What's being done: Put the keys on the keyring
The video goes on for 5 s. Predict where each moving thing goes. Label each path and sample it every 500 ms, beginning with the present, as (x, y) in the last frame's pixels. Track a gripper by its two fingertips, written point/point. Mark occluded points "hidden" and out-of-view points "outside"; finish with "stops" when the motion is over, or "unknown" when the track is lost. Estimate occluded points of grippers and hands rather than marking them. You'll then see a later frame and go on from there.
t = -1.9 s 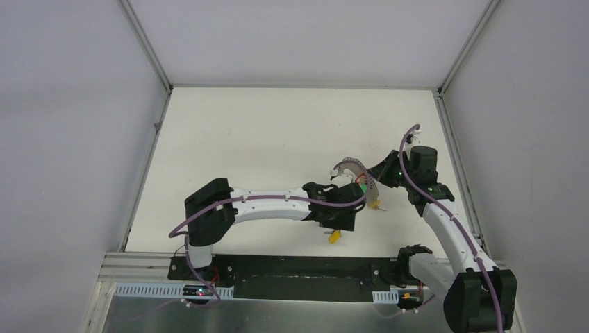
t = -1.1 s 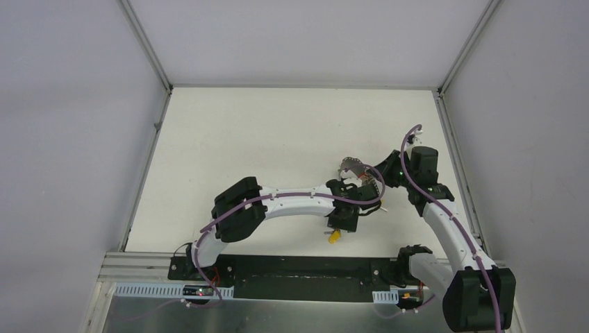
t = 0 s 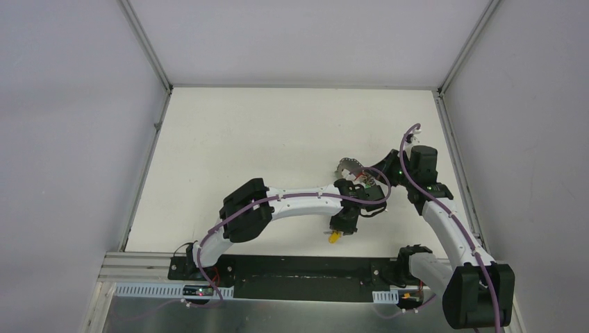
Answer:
large metal keyring with tagged keys: (356, 180) (355, 180) (355, 180) (354, 182) (339, 185) (321, 215) (316, 218) (314, 220) (315, 219) stops
key with yellow tag: (333, 235) (333, 235) (332, 235) (320, 231) (291, 195) (290, 191) (305, 195) (313, 198) stops
robot's left gripper: (340, 232)/(345, 233) (342, 232)/(345, 233) (342, 233)/(342, 233) (326, 228)/(326, 228) (290, 189)/(290, 189) (290, 185)/(291, 185) (312, 199)/(312, 199) (315, 199)/(315, 199) (314, 200)/(314, 201) (313, 202)/(313, 203) (315, 206)/(315, 206)
robot's right gripper: (367, 170)/(367, 170) (367, 170)/(367, 170) (366, 170)/(366, 170) (362, 172)/(362, 172) (344, 171)/(344, 171) (323, 198)/(323, 198) (315, 207)/(315, 207) (315, 204)/(315, 204) (315, 203)/(315, 203) stops

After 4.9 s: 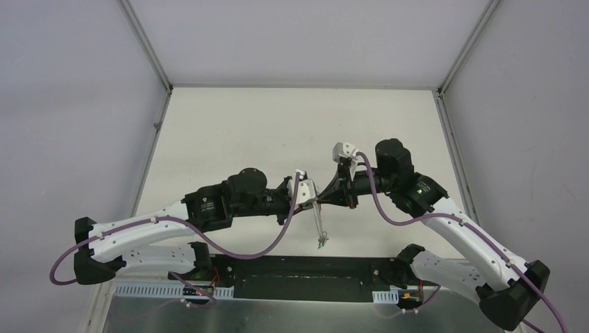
large metal keyring with tagged keys: (317, 215) (315, 214) (314, 215) (316, 217) (316, 217) (319, 219) (315, 219) (310, 220) (304, 220) (299, 219) (297, 221)
key with yellow tag: (315, 200) (315, 199) (314, 197) (316, 199) (316, 198) (314, 200) (317, 198) (314, 201) (308, 200) (303, 200) hidden
robot's left gripper: (315, 205)/(315, 206) (311, 206)/(311, 206) (306, 197)/(308, 206) (310, 201)/(311, 208) (320, 206)/(321, 211) (311, 196)/(312, 203) (319, 203)/(320, 205) (315, 203)/(315, 204) (308, 201)/(308, 202) (300, 202)/(300, 202) (296, 202)/(296, 203)
robot's right gripper: (316, 199)/(316, 199) (316, 197)/(316, 197) (316, 199)/(316, 199) (319, 203)/(319, 203) (319, 201)/(319, 201) (319, 204)/(319, 204) (319, 204)/(319, 204) (320, 207)/(318, 194) (316, 202)/(315, 188) (303, 202)/(303, 190) (296, 200)/(296, 200)

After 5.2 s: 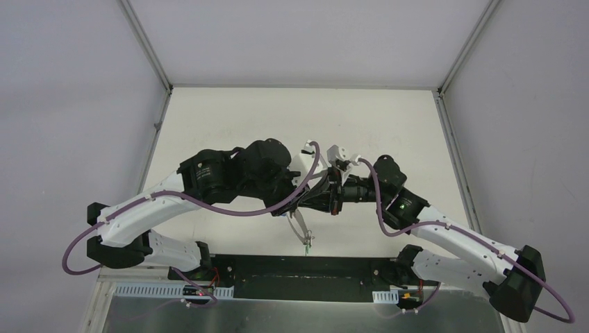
robot's left gripper: (295, 198)/(298, 206) (279, 197)/(285, 211) (298, 199)/(300, 207) (298, 198)/(300, 206) (297, 201)/(299, 206) (296, 198)/(299, 207) (294, 199)/(297, 207) (298, 205)/(298, 206) (297, 204)/(297, 204) (295, 205)/(295, 205) (288, 207)/(288, 208)

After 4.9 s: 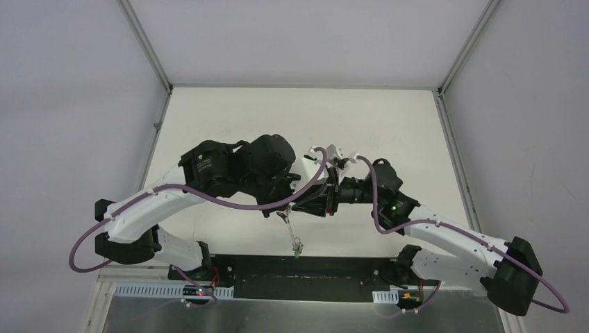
robot's left gripper: (288, 207)/(288, 208) (288, 207)/(288, 208) (289, 209)/(289, 209) (278, 200)/(284, 216) (279, 203)/(283, 218) (294, 209)/(294, 209) (291, 202)/(294, 218) (291, 202)/(293, 209) (292, 205)/(293, 210) stops
robot's right gripper: (291, 206)/(291, 200) (289, 213)/(288, 205) (286, 210)/(286, 210) (289, 211)/(289, 211) stops

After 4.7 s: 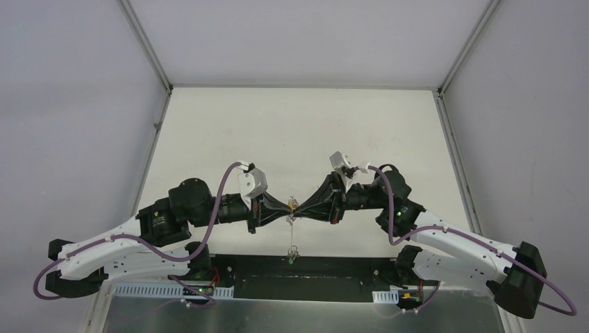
large metal keyring with tagged keys: (292, 227) (294, 228) (289, 227) (286, 229) (284, 230) (281, 231) (279, 232) (281, 233) (284, 233) (287, 232) (289, 231)
key with yellow tag: (293, 207) (293, 206) (296, 211) hidden hidden hidden hidden hidden (282, 212) (284, 212) (289, 210)
robot's left gripper: (293, 210)/(293, 210) (295, 209)/(296, 212) (295, 209)/(296, 209) (293, 212)/(293, 212) (285, 213)/(285, 214) (282, 214)/(282, 215) (281, 214)/(281, 214) (281, 213)/(281, 214) (280, 202)/(285, 217) (278, 199)/(283, 216) (289, 213)/(290, 216)
robot's right gripper: (293, 212)/(293, 212) (293, 213)/(293, 212) (295, 215)/(294, 207) (295, 210)/(295, 197) (288, 207)/(287, 199) (282, 212)/(281, 204) (279, 213)/(278, 210) (278, 216)/(278, 216) (280, 217)/(280, 217) (289, 216)/(289, 216) (290, 216)/(290, 216)

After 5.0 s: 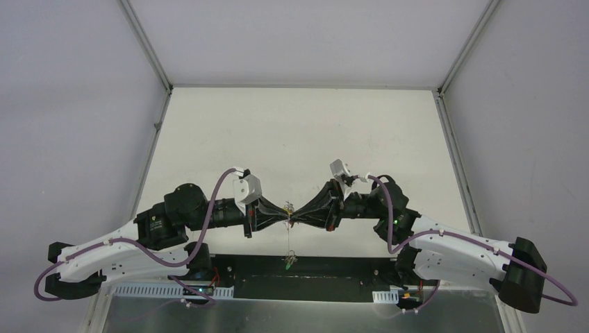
key with yellow tag: (289, 210) (288, 210) (287, 210) hidden hidden (283, 218) (282, 214) (282, 209) (283, 210) (283, 217) (277, 212)
robot's left gripper: (290, 214)/(290, 215) (290, 214)/(290, 214) (291, 210)/(291, 210) (288, 210)/(288, 211) (288, 210)/(288, 211) (287, 209)/(288, 212) (271, 199)/(276, 215) (272, 206)/(281, 220) (283, 214)/(284, 216) (286, 218)/(286, 218) (287, 220)/(293, 231)
robot's right gripper: (290, 216)/(290, 216) (291, 218)/(290, 212) (291, 215)/(291, 203) (288, 215)/(288, 206) (286, 214)/(286, 210) stops

